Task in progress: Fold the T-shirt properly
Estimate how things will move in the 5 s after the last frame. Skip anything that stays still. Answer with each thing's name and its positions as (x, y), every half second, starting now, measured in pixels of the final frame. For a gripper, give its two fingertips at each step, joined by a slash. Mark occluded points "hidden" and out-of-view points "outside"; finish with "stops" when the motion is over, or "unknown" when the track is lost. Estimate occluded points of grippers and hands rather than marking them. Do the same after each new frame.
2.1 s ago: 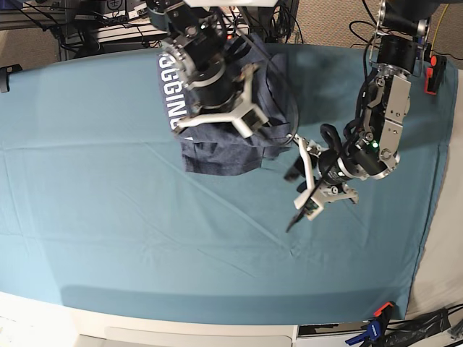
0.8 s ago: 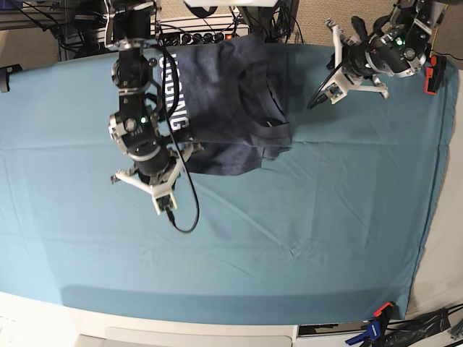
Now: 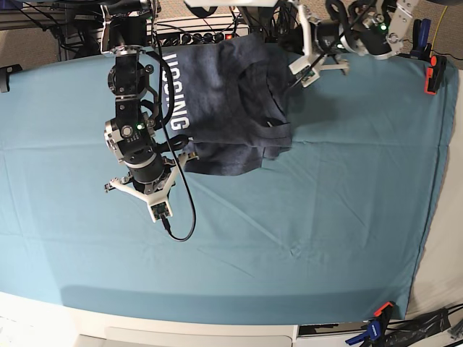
navy T-shirt with white lettering: (227, 106) (227, 106) (227, 107) (226, 111) (225, 117) (226, 117) (228, 117) stops
robot's left gripper: (285, 48)/(284, 47) (272, 48)/(272, 47) (256, 56)/(256, 55) (262, 78)/(261, 78) (268, 101)/(268, 101) (274, 136)/(274, 135) (297, 115)/(297, 115) (324, 107)/(323, 106) (311, 79)/(310, 78) (282, 64)/(281, 64) (265, 72)/(265, 72)
robot's right gripper: (162, 190)/(161, 190) (161, 194)/(161, 194) (161, 194)/(161, 195) (161, 194)/(161, 195) (160, 194)/(160, 195) (160, 194)/(160, 195) (156, 192)/(155, 193) (143, 192)/(143, 192) (156, 204)/(155, 204) (165, 203)/(165, 203) (176, 192)/(176, 192)

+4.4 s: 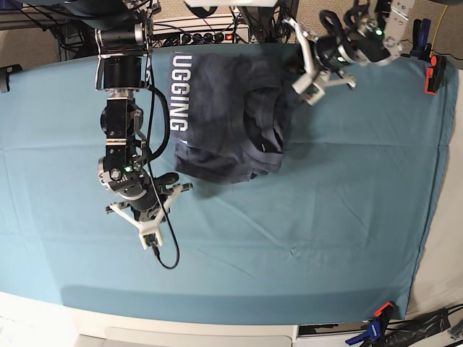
navy T-shirt with white lettering: (230, 116) (230, 117) (231, 117) (231, 117) (230, 116) (230, 116) (232, 118) (235, 121) (237, 124) (240, 119) (239, 116)
robot's left gripper: (289, 71)/(288, 70) (265, 72)/(265, 71) (274, 78)/(273, 77) (291, 77)/(290, 76) (281, 77)/(281, 77) (274, 94)/(274, 93) (280, 72)/(279, 71) (270, 93)/(270, 93) (294, 129)/(294, 129) (320, 161)/(319, 160) (382, 172)/(382, 171)
robot's right gripper: (163, 211)/(163, 211) (173, 193)/(172, 194) (178, 190)/(178, 190) (178, 189)/(178, 189) (183, 180)/(183, 180) (189, 171)/(189, 171) (188, 169)/(188, 169) (192, 165)/(192, 165) (170, 153)/(170, 153) (183, 129)/(182, 129) (165, 151)/(164, 151)

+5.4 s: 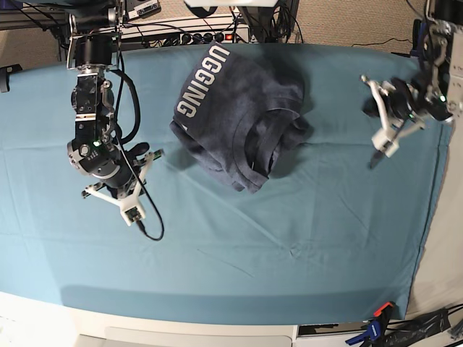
navy T-shirt with white lettering: (239, 116) (239, 116) (239, 117) (239, 117) (234, 121) (236, 127) (241, 123) (246, 121) (249, 121) stops
robot's left gripper: (367, 113)/(367, 113) (323, 91)/(322, 91) (293, 78)/(292, 78) (283, 97)/(283, 97) (277, 113)/(277, 113) (281, 139)/(280, 138) (282, 147)/(281, 147) (283, 167)/(283, 167) (311, 182)/(311, 182) (328, 188)/(327, 188) (381, 171)/(380, 171)
robot's right gripper: (138, 183)/(138, 184) (145, 191)/(145, 191) (174, 191)/(174, 191) (192, 162)/(192, 162) (189, 157)/(189, 157) (188, 141)/(188, 141) (195, 115)/(195, 115) (201, 89)/(200, 89) (182, 105)/(182, 105) (146, 135)/(146, 136) (111, 107)/(110, 107)

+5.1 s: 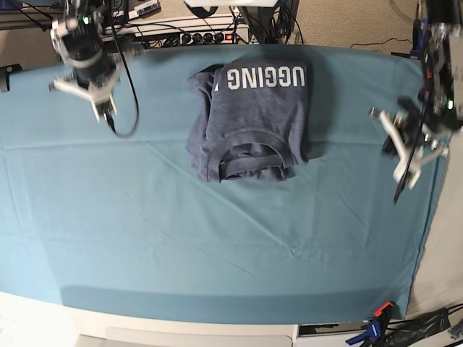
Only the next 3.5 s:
robot's left gripper: (389, 153)/(388, 153) (406, 67)/(405, 67) outside outside outside (316, 7)/(316, 7) (296, 18)/(295, 18) unknown
robot's right gripper: (105, 86)/(104, 87) (76, 18)/(76, 18) outside outside (140, 6)/(140, 6) (169, 23)/(169, 23) (191, 31)/(190, 31) unknown

